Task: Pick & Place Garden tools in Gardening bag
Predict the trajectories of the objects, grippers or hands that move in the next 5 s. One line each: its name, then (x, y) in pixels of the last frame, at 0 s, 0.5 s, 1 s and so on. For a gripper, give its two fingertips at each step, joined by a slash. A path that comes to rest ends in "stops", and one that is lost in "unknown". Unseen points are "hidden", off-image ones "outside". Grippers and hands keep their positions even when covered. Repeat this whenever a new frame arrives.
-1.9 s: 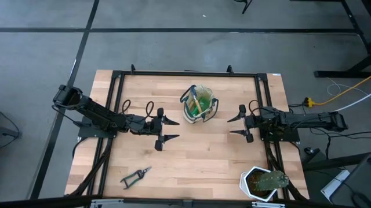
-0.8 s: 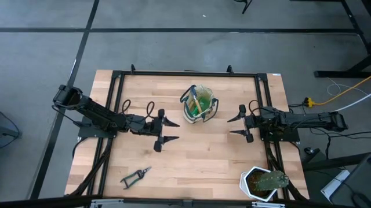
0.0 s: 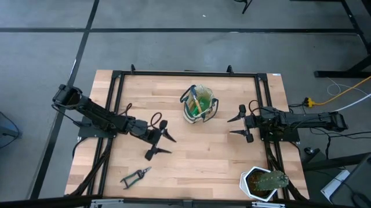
green pruning shears: (136, 177) (136, 177) (136, 177) (136, 177) (136, 177) (136, 177) (135, 177) (144, 172) (157, 165) (166, 161) (170, 158)
robot's left gripper: (176, 143)/(172, 152) (158, 149)/(153, 159) (140, 168)/(132, 176) (135, 165)/(132, 174) (132, 168)/(130, 177) (134, 169)/(132, 175) (135, 169)/(135, 170) (145, 166)/(145, 167) (158, 161)/(158, 162) (167, 157)/(167, 157) (173, 155)/(173, 155)

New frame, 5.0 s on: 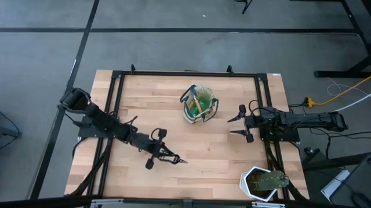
green pruning shears: (170, 158) (173, 146) (174, 136) (180, 130) (189, 119) (201, 106) (207, 102) (208, 99) (206, 94) stops
robot's left gripper: (173, 155)/(173, 155) (176, 143)/(176, 144) (177, 134)/(177, 134) (183, 125)/(183, 126) (190, 117)/(190, 118) (202, 104)/(202, 105) (208, 97)/(208, 98) (207, 97)/(207, 98) (204, 91)/(205, 92) stops

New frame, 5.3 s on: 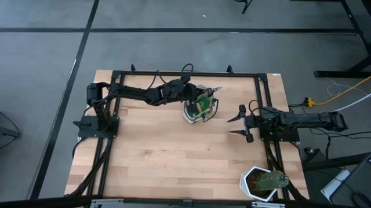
green pruning shears: (206, 94) (205, 96) (205, 98) (204, 100) (204, 100) (203, 101) (203, 101) stops
robot's left gripper: (204, 91)/(204, 92) (205, 93)/(205, 95) (205, 93)/(205, 96) (205, 92)/(206, 97) (205, 94)/(206, 99) (206, 93)/(207, 99) (204, 96)/(204, 102) (201, 91)/(201, 100) (197, 94)/(197, 102) (198, 98)/(197, 105) (195, 103)/(195, 103)

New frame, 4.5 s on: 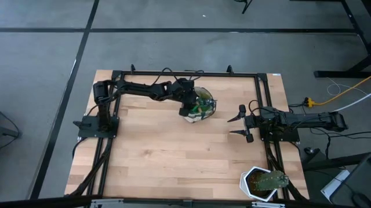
robot's left gripper: (198, 98)/(197, 105) (195, 103)/(195, 103) (196, 102)/(196, 103) (195, 103)/(194, 105) (198, 99)/(197, 104) (196, 106)/(193, 111) (190, 110)/(188, 115) (186, 114)/(184, 119) (163, 116)/(162, 122) (156, 117)/(156, 123) (155, 121)/(155, 127)

